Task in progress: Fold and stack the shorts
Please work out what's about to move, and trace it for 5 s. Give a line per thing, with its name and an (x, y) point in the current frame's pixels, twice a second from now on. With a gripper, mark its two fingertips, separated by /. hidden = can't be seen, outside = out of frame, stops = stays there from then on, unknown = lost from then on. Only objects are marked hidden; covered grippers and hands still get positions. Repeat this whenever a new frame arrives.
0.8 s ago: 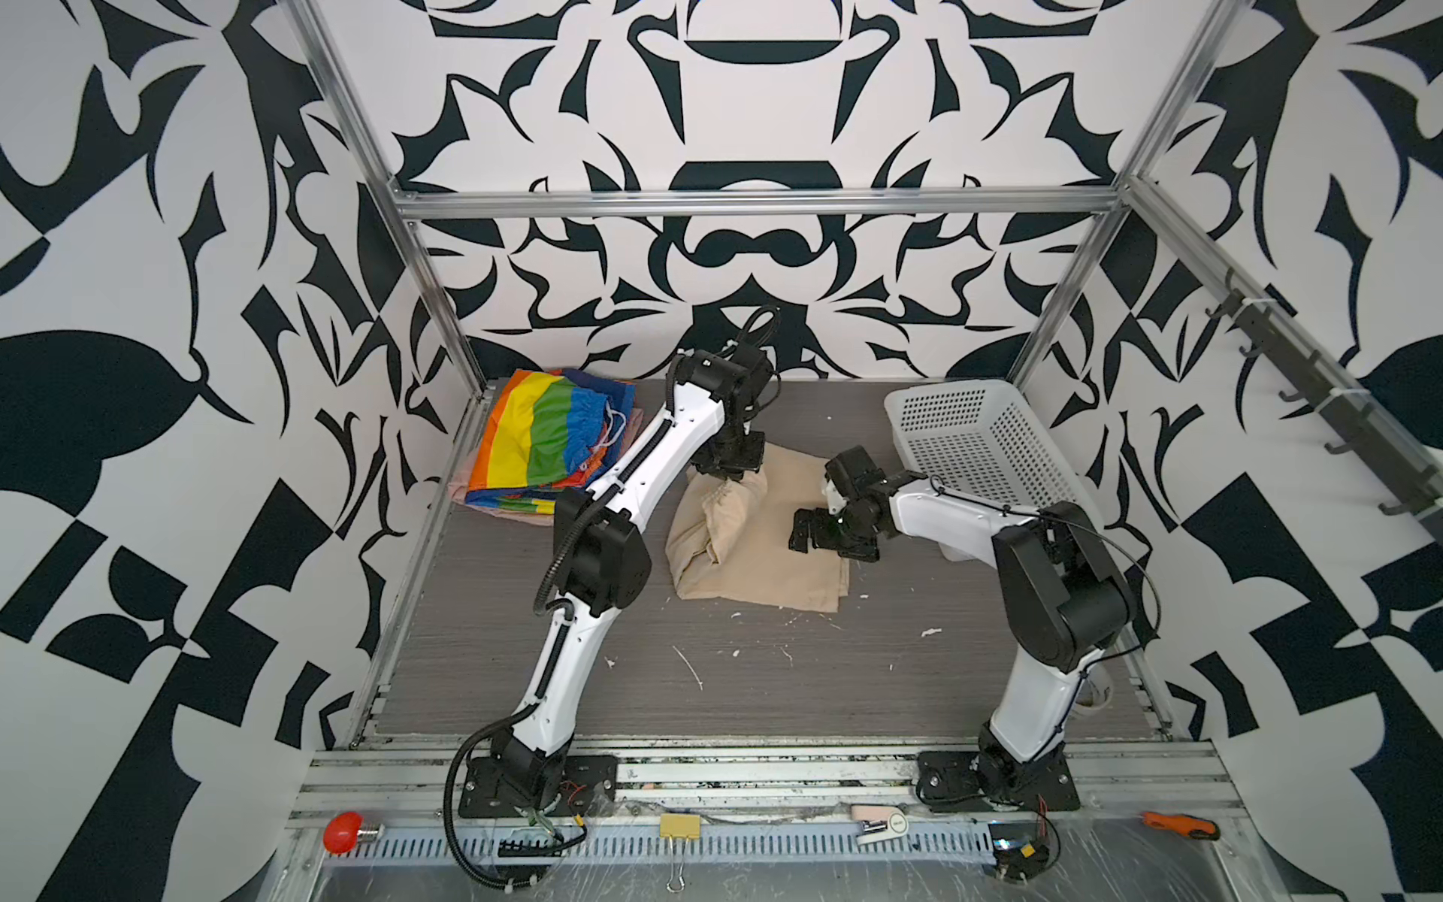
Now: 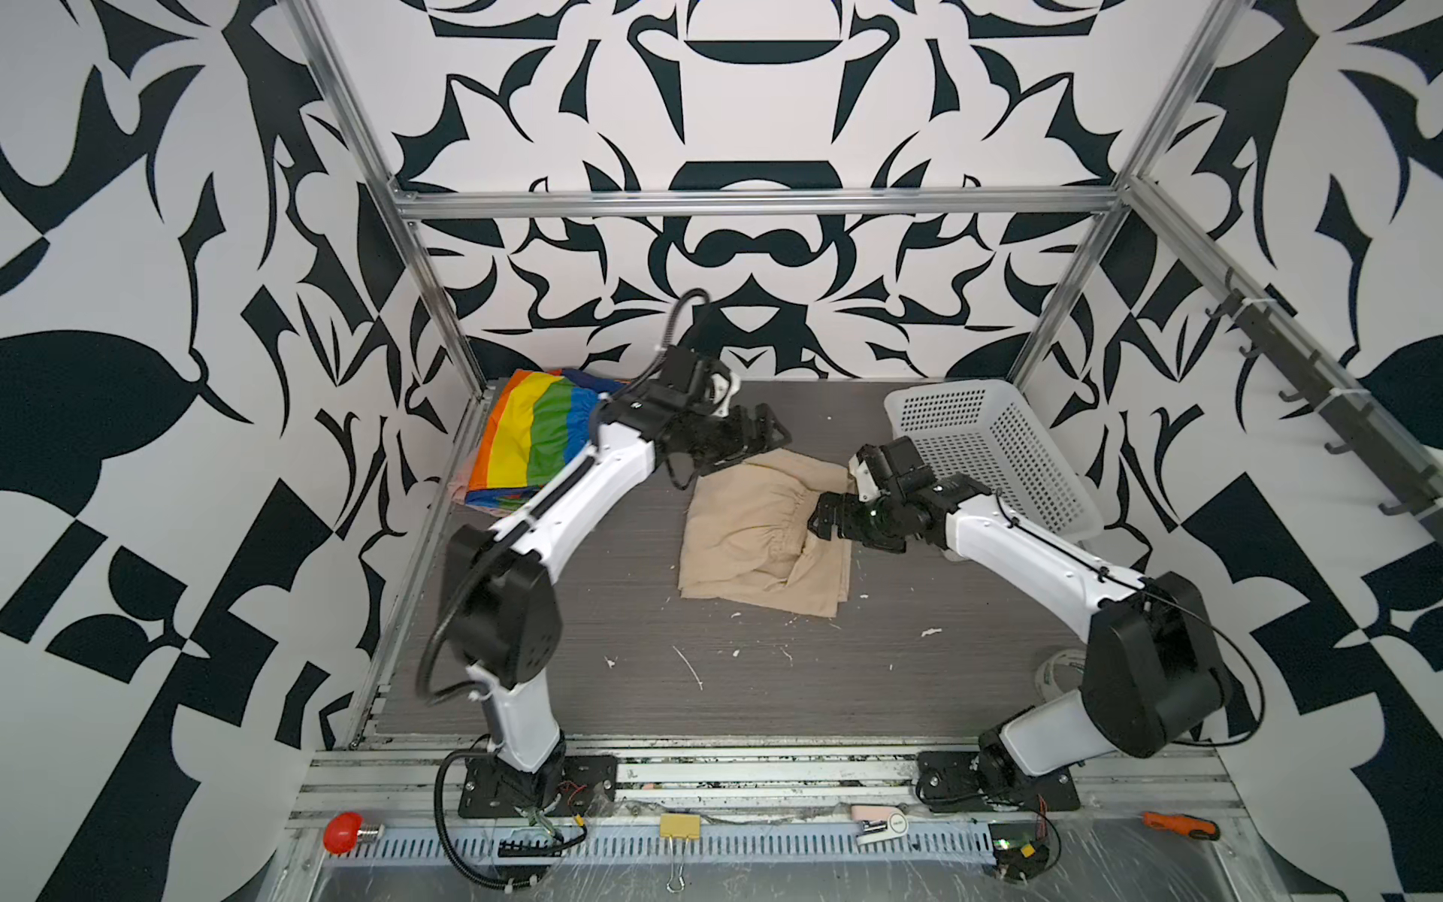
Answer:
beige shorts: (767, 532) (767, 530) (771, 531) (780, 532) (780, 532) (780, 532) (768, 524) (712, 497) (646, 466) (616, 449) (580, 435)
robot's left gripper: (742, 459)/(789, 440) (719, 560)/(752, 526) (713, 557)/(748, 526) (684, 489)/(729, 472) (680, 532)/(726, 518) (698, 537)/(719, 533) (703, 531)/(704, 531) (651, 442)/(652, 442) (604, 402)/(605, 403) (584, 380)/(586, 381) (520, 382)/(522, 382)
robot's right gripper: (808, 526)/(859, 536) (782, 537)/(835, 535) (828, 578)/(883, 576) (846, 535)/(901, 543) (856, 528)/(912, 537) (874, 512)/(931, 521) (854, 517)/(907, 526) (818, 503)/(867, 511) (749, 508)/(797, 506) (744, 502)/(791, 501) (739, 500)/(785, 500)

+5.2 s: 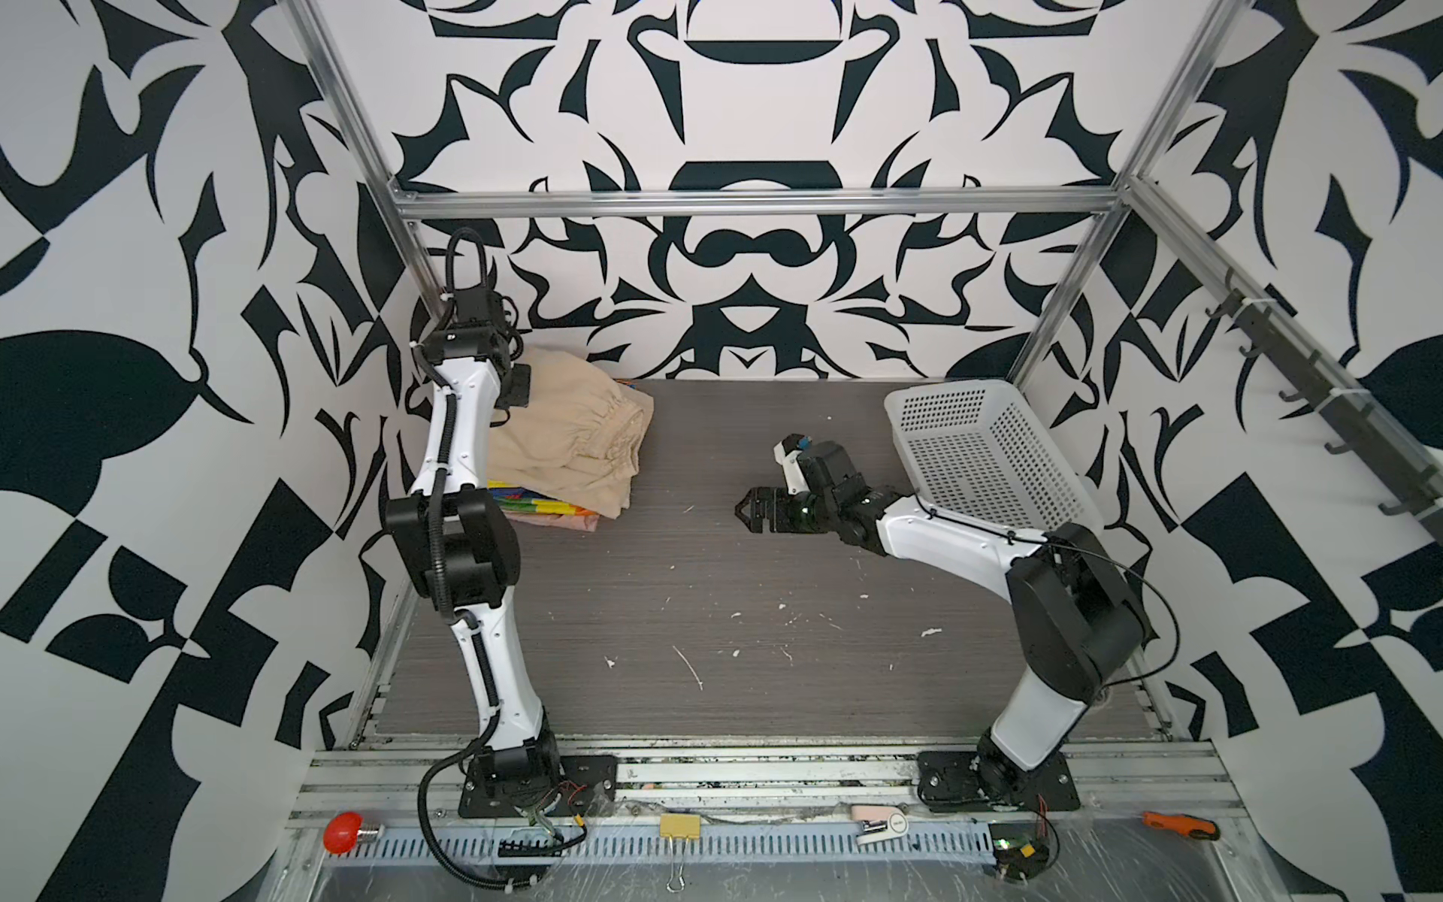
white plastic basket: (990, 462) (990, 462) (988, 464) (985, 467) (940, 476) (839, 480) (803, 476) stops
robot's left gripper: (500, 395)/(501, 396) (492, 431)/(493, 431) (467, 386)/(525, 378) (706, 386)/(760, 414) (706, 427)/(757, 458) (651, 440)/(707, 464) (628, 456)/(687, 474) (595, 458)/(656, 468) (502, 511)/(561, 502) (530, 520)/(586, 512) (543, 516)/(598, 511)
robot's right gripper: (736, 511)/(781, 512) (733, 526)/(778, 526) (851, 428)/(906, 436) (887, 472)/(942, 484) (893, 486)/(899, 487) (755, 493)/(762, 494) (710, 483)/(735, 491) (774, 407)/(831, 415) (949, 500)/(1012, 514) (944, 513)/(1004, 525) (933, 525)/(993, 535)

